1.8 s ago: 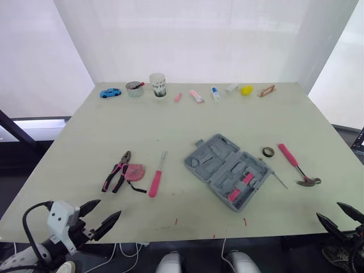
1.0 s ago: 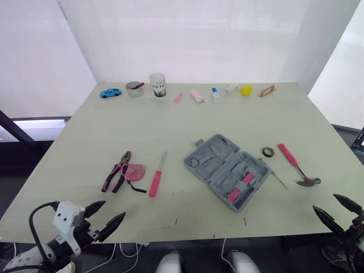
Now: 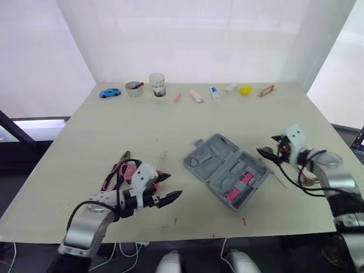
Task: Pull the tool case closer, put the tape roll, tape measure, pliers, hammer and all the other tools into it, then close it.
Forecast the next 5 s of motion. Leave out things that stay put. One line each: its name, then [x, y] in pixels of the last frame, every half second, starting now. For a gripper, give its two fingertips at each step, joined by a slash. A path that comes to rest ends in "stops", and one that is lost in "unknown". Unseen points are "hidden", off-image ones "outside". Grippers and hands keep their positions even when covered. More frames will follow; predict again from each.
grey tool case: [228, 172] [226, 172] [223, 171] [223, 171] [223, 171] [223, 171] [223, 172] [222, 173] [223, 173] [223, 175] [224, 179]
left gripper: [171, 175]/[183, 191] [184, 182]/[191, 191] [197, 189]/[198, 192] [197, 187]/[198, 189] [201, 188]/[203, 189] [201, 188]/[203, 189] [201, 187]/[203, 189] [201, 187]/[203, 189] [202, 188]/[203, 190] [203, 186]/[204, 188] [200, 185]/[201, 187]
right gripper: [257, 149]/[271, 137] [249, 151]/[258, 144] [242, 152]/[245, 150] [242, 152]/[244, 150] [242, 152]/[244, 150] [239, 152]/[242, 150] [238, 152]/[240, 151] [237, 153]/[239, 151] [237, 153]/[239, 152] [237, 155]/[239, 153] [240, 161]/[241, 159]

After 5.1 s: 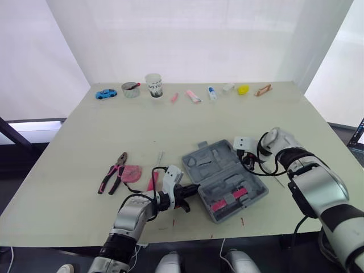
grey tool case: [224, 180] [221, 183] [217, 184] [214, 188] [213, 192] [211, 196] [210, 199] [209, 201] [209, 207] [208, 211] [208, 213]
left gripper: [200, 184]/[200, 187] [194, 181]/[195, 184] [188, 180]/[189, 181] [186, 182]/[186, 184] [184, 185]/[185, 187] [183, 189]/[183, 190] [182, 191]/[182, 193] [180, 193]/[180, 195] [180, 199]/[180, 201] [179, 202]/[179, 204] [177, 204]/[177, 206]
right gripper: [241, 163]/[242, 160] [243, 172]/[243, 170] [239, 178]/[240, 176] [238, 182]/[238, 180] [237, 186]/[237, 184] [236, 190]/[236, 188] [235, 192]/[235, 191] [234, 195]/[234, 193] [235, 200]/[235, 198] [234, 204]/[234, 202] [234, 205]/[234, 203]

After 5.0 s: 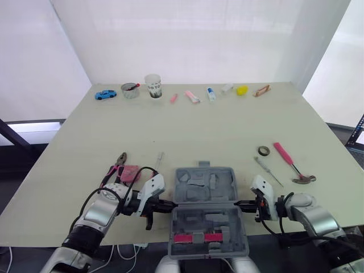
left gripper: [177, 204]/[177, 206] [175, 206]/[176, 208] [173, 207]/[174, 209] [171, 209]/[172, 211] [134, 193]/[144, 199] [97, 197]/[115, 206] [118, 179]/[136, 193] [145, 160]/[160, 179] [157, 160]/[170, 182] [161, 159]/[174, 181] [159, 158]/[173, 179]
right gripper: [234, 205]/[234, 203] [239, 203]/[240, 202] [245, 202]/[246, 200] [251, 201]/[251, 199] [289, 202]/[294, 200] [324, 217]/[344, 214] [310, 202]/[332, 193] [288, 180]/[304, 167] [270, 167]/[280, 155] [258, 158]/[266, 150] [258, 155]/[264, 149]

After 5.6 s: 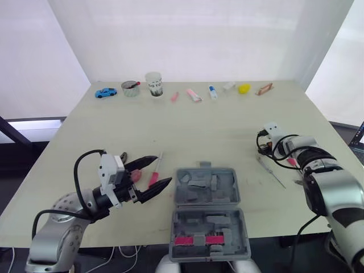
black tape roll: [264, 150] [261, 154] [243, 161] [202, 167] [183, 177] stops
left gripper: [158, 157]/[172, 177] [160, 159]/[173, 182] [152, 165]/[163, 188] [137, 173]/[145, 198] [131, 176]/[141, 200] [131, 177]/[142, 200] [131, 177]/[142, 200] [131, 177]/[143, 200] [131, 177]/[143, 199] [132, 175]/[142, 197] [132, 173]/[141, 195]
right gripper: [258, 151]/[262, 148] [260, 158]/[263, 154] [245, 165]/[247, 161] [204, 171]/[206, 167] [184, 182]/[187, 177] [183, 182]/[185, 177] [183, 182]/[183, 176] [182, 182]/[181, 176] [181, 182]/[180, 175] [180, 181]/[179, 175] [178, 179]/[179, 176]

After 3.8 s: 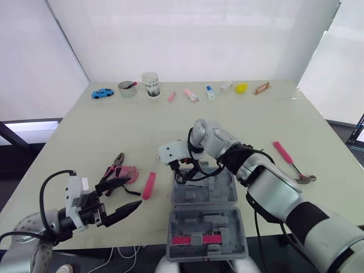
pink tape measure: [129, 175] [129, 175] [129, 175] [129, 175] [130, 174] [130, 174] [130, 174] [130, 174] [133, 173] [136, 171] [137, 170]
pink and black pliers: [111, 174] [111, 174] [111, 174] [111, 174] [112, 174] [113, 174] [113, 173] [113, 173] [116, 172] [119, 169] [121, 166]
left gripper: [131, 177]/[143, 200] [132, 175]/[142, 198] [132, 173]/[142, 196] [130, 172]/[140, 194] [122, 176]/[134, 194] [113, 179]/[129, 194] [93, 192]/[112, 203] [86, 203]/[106, 211] [102, 202]/[124, 207] [114, 193]/[137, 195] [119, 183]/[141, 183]
right gripper: [182, 183]/[180, 175] [180, 181]/[179, 175] [179, 180]/[179, 176] [185, 178]/[187, 175] [221, 177]/[229, 172] [257, 176]/[271, 168] [302, 204]/[324, 198] [321, 221]/[345, 215] [290, 201]/[305, 185] [261, 189]/[269, 164] [251, 191]/[254, 161]

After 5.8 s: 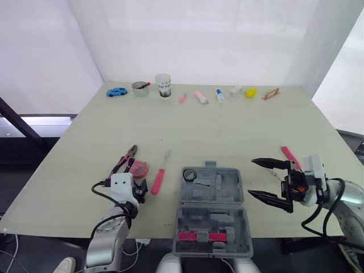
pink tape measure: [138, 169] [138, 169] [139, 173] [139, 191] [139, 210] [138, 211] [138, 211] [138, 211] [139, 212] [140, 212] [160, 173]
left gripper: [127, 180]/[145, 179] [132, 182]/[135, 181] [133, 187]/[136, 187] [132, 208]/[134, 208] [130, 228]/[133, 229] [130, 219]/[135, 228] [129, 207]/[136, 225] [131, 197]/[140, 223] [140, 200]/[150, 223] [142, 201]/[150, 221] [164, 162]/[168, 184]
right gripper: [247, 191]/[251, 160] [246, 189]/[250, 160] [245, 191]/[248, 162] [243, 198]/[244, 166] [241, 205]/[240, 171] [240, 204]/[239, 170] [240, 203]/[239, 169] [238, 201]/[237, 167] [234, 200]/[233, 165] [233, 199]/[233, 165] [232, 190]/[237, 164]

